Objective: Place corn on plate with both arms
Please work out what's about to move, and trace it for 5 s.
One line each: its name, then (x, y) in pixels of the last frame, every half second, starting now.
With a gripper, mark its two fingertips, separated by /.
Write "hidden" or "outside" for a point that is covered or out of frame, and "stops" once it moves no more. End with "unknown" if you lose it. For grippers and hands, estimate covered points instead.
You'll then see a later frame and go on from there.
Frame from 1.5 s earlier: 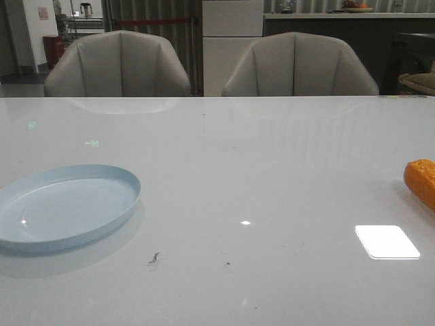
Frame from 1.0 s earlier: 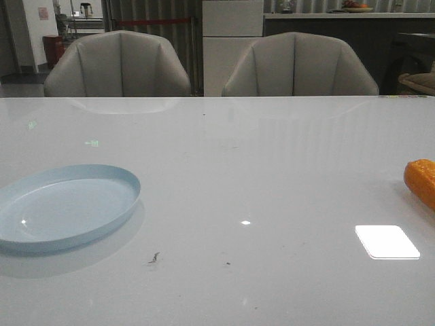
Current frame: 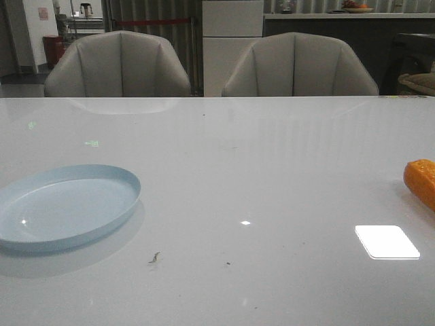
light blue plate: (62, 207) (62, 207) (62, 207) (62, 207) (62, 207) (62, 207) (72, 192) (90, 165) (142, 123) (183, 124) (207, 165)
robot's left gripper: outside outside outside outside outside outside/(10, 198) outside/(7, 215) (11, 184)/(21, 181) (74, 103)/(81, 99) (143, 137)/(151, 134) (159, 185)/(167, 183)

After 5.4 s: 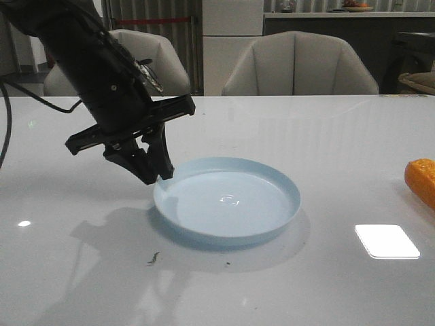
orange corn cob: (434, 187) (434, 187) (434, 187) (434, 187) (434, 187) (434, 187) (434, 187) (433, 185) (424, 168) (320, 135) (246, 153)
robot's left gripper: (156, 185)/(170, 180) (137, 182)/(165, 177) (58, 63)/(83, 63) outside outside outside outside outside outside outside outside
robot's right gripper: outside outside outside outside outside outside outside outside (424, 173)/outside (314, 124)/(344, 114) (225, 158)/(255, 145)

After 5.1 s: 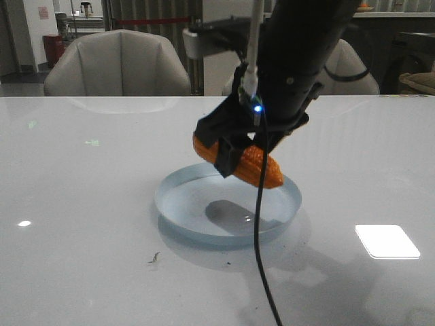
orange corn cob: (238, 159) (235, 192) stops
robot's right gripper: (224, 171)/(254, 157) (222, 206)/(250, 191) (221, 174)/(256, 157) (359, 4)/(413, 2) outside outside stops

